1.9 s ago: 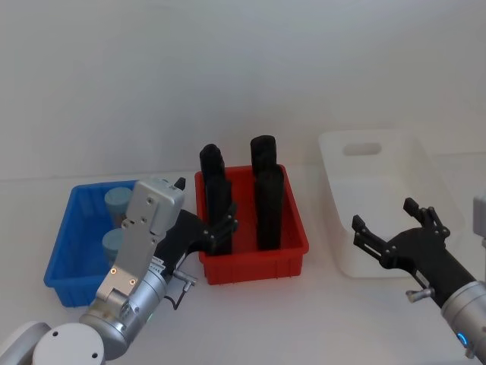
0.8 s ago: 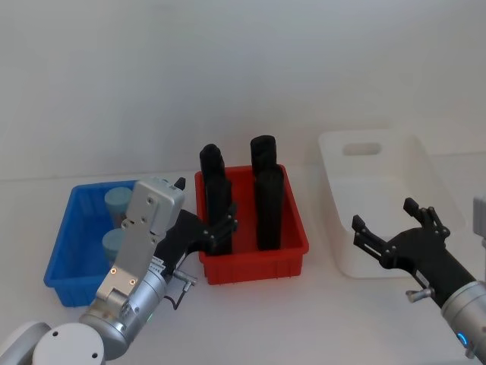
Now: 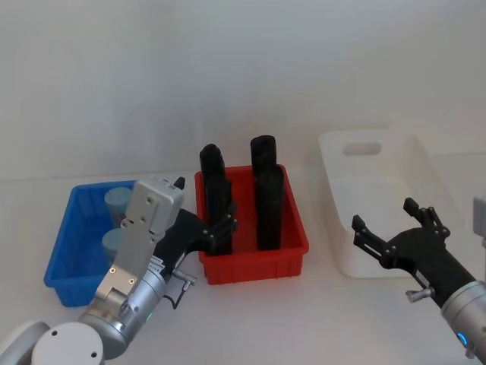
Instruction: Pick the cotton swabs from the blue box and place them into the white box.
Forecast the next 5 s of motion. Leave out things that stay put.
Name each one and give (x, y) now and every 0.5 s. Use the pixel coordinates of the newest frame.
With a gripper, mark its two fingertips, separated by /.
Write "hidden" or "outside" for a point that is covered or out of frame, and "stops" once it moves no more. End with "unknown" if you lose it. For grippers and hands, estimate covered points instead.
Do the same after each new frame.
cotton swab jar with light blue lid: (120, 251) hidden (120, 251) (120, 251) (120, 251) (120, 251) (120, 250) (122, 248) (124, 239) (127, 227) (131, 222)
robot's left gripper: (181, 184)/(231, 207) (160, 183)/(209, 204) (127, 188)/(174, 204) (103, 201)/(148, 213) (92, 215)/(137, 225) (92, 227)/(136, 234) (92, 234)/(135, 240) (104, 238)/(133, 242) (106, 225)/(135, 230) (108, 215)/(138, 221) (112, 208)/(141, 215)

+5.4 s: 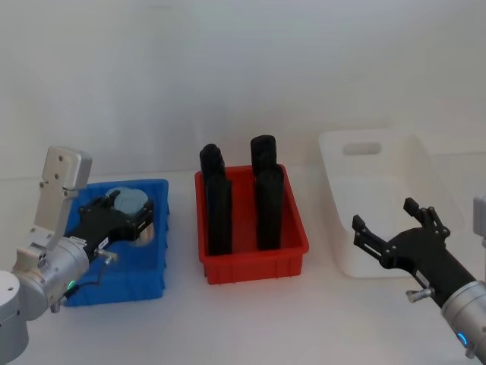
cotton swab jar with light blue lid: (134, 217) (154, 210) (188, 208) (218, 213) (248, 218) (253, 220) stops
robot's left gripper: (117, 199)/(146, 208) (136, 189)/(164, 200) (172, 183)/(198, 199) (218, 187)/(240, 208) (239, 190)/(260, 214) (245, 191)/(266, 216) stops
robot's right gripper: (356, 220)/(405, 203) (356, 220)/(405, 203) (356, 220)/(405, 203) (356, 220)/(405, 203) (356, 220)/(405, 203) (347, 225)/(395, 205) (310, 246)/(353, 217) (268, 262)/(305, 225) (247, 263)/(282, 223) (240, 257)/(274, 216) (240, 247)/(264, 217)

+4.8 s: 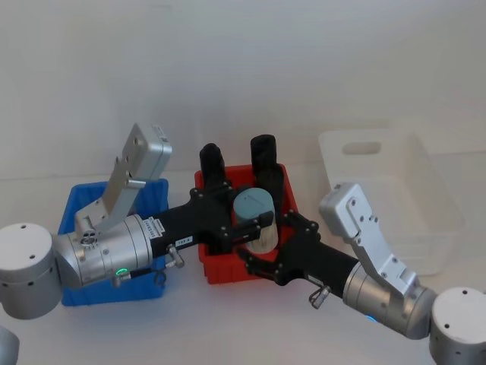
cotton swab jar with light blue lid: (256, 221) (254, 222) (258, 223) (296, 215) (350, 199) (391, 184) (399, 177) (368, 230) stops
robot's right gripper: (239, 252)/(268, 215) (241, 245)/(262, 219) (245, 245)/(266, 220) (275, 237)/(298, 214) (329, 220)/(356, 202) (378, 196)/(406, 184) (379, 192)/(406, 181) (360, 200)/(392, 187) (354, 197)/(394, 181) (362, 180)/(404, 164) (367, 172)/(411, 155)

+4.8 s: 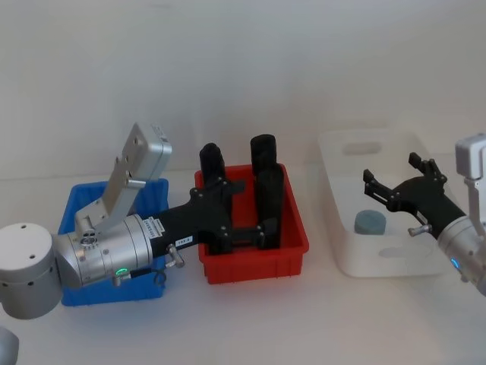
robot's left gripper: (242, 186)/(272, 224) (242, 186)/(272, 224) (242, 186)/(272, 224) (235, 186)/(269, 221) (222, 184)/(261, 217) (208, 184)/(251, 213) (191, 184)/(238, 209) (182, 185)/(231, 208) stops
robot's right gripper: (366, 174)/(409, 157) (368, 170)/(413, 153) (369, 170)/(414, 152) (366, 185)/(412, 167) (360, 206)/(407, 189) (356, 220)/(405, 203) (356, 220)/(405, 203) (356, 220)/(405, 203) (355, 221)/(404, 203) (347, 223)/(394, 204) (326, 218)/(368, 197)

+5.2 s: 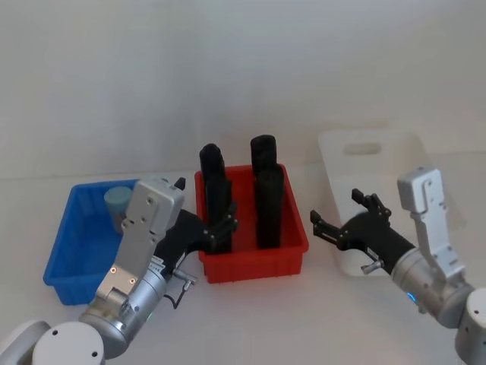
black roll of bags: (269, 210) (269, 210) (269, 210) (269, 209) (270, 202) (271, 190) (283, 163) (315, 134) (359, 126) (401, 136) (426, 166)
robot's right gripper: (313, 216)/(352, 194) (280, 212)/(315, 188) (260, 208)/(293, 184) (251, 204)/(281, 181) (252, 196)/(268, 184) (256, 178)/(270, 168) (269, 145)/(285, 135) (297, 118)/(315, 108) (344, 106)/(365, 97) (386, 116)/(408, 108) (416, 140)/(439, 133)

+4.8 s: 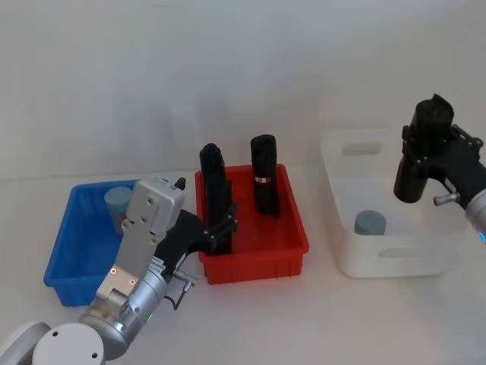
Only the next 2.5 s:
black roll of bags: (422, 149) (431, 192) (437, 219) stops
robot's right gripper: (406, 130)/(428, 122) (425, 151)/(449, 144) (421, 162)/(468, 148) (420, 160)/(471, 146) stops

